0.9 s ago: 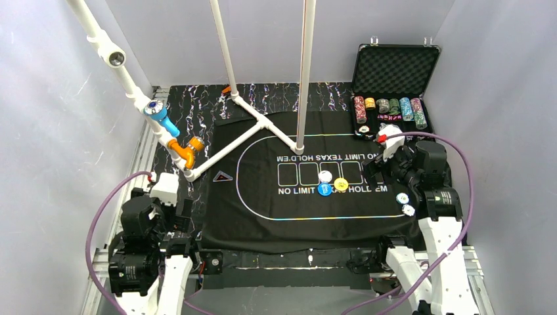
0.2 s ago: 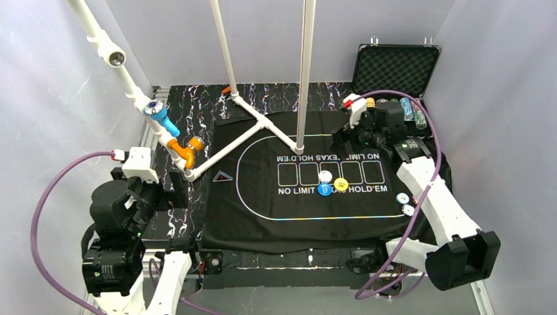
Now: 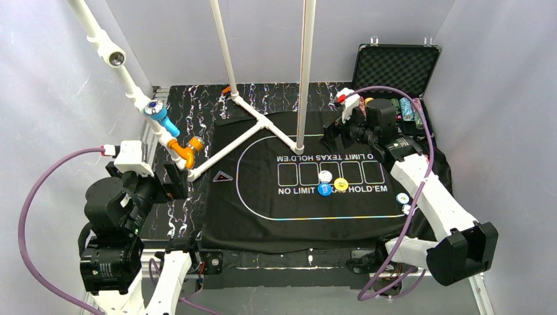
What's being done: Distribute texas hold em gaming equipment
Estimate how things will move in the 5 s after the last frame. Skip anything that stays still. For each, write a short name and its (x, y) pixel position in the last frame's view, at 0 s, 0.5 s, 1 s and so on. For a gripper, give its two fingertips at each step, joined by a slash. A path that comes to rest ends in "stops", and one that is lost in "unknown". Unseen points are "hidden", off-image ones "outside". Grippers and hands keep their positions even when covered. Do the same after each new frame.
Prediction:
white PVC pipe frame with blue and orange valves: (207, 101) (207, 100) (207, 98) (207, 92) (206, 89) stops
left gripper: (146, 167)/(172, 165) (147, 147)/(170, 144) (148, 130)/(168, 126) (150, 123)/(168, 119) (153, 122)/(170, 117) (159, 129)/(177, 124) (169, 145)/(188, 140) (179, 168)/(197, 165) (190, 194)/(208, 189) (203, 227)/(228, 205) (222, 218)/(245, 199)
right gripper: (327, 150)/(323, 132) (314, 142)/(310, 126) (302, 135)/(300, 119) (297, 125)/(298, 111) (293, 115)/(297, 103) (291, 108)/(295, 95) (291, 104)/(291, 90) (309, 129)/(306, 113) (326, 154)/(319, 137) (336, 178)/(324, 162) (328, 178)/(317, 162)

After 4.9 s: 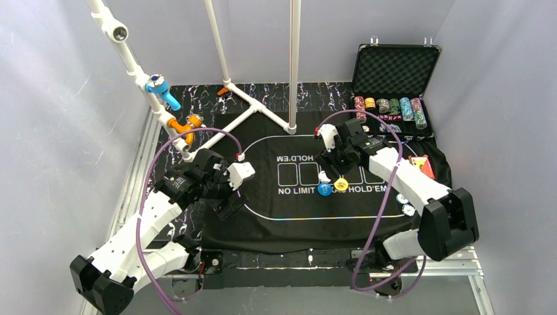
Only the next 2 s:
right gripper: (329, 178)/(318, 162) (325, 180)/(314, 165) (325, 181)/(314, 169) (327, 181)/(317, 174) (328, 181)/(319, 175)

